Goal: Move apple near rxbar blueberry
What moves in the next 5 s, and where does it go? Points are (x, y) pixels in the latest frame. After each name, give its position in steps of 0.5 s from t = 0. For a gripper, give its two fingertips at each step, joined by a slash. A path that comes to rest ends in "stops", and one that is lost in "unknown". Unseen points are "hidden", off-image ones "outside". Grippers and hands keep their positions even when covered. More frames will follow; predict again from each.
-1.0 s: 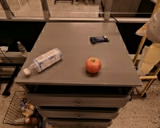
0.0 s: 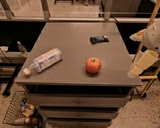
red apple: (93, 65) (93, 65) (93, 65) (93, 65) (93, 65) (93, 66) (91, 67) (102, 63) (119, 57) (119, 55) (117, 50)
robot gripper: (130, 76)/(130, 38) (115, 75)/(122, 39) (105, 74)/(116, 40) (100, 78)/(113, 46) (92, 81)/(108, 52) (87, 80)/(102, 56) (86, 74)/(96, 61) (97, 70)/(107, 57) (113, 64)/(124, 52) (112, 62)/(124, 51) (110, 56)/(122, 47)

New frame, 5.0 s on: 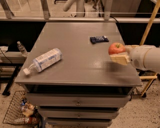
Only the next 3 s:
red apple: (117, 50) (111, 44) (107, 41) (105, 41) stops
robot gripper: (110, 56)/(122, 47) (105, 49)/(115, 40) (102, 46)/(111, 38) (100, 45)/(109, 38) stops

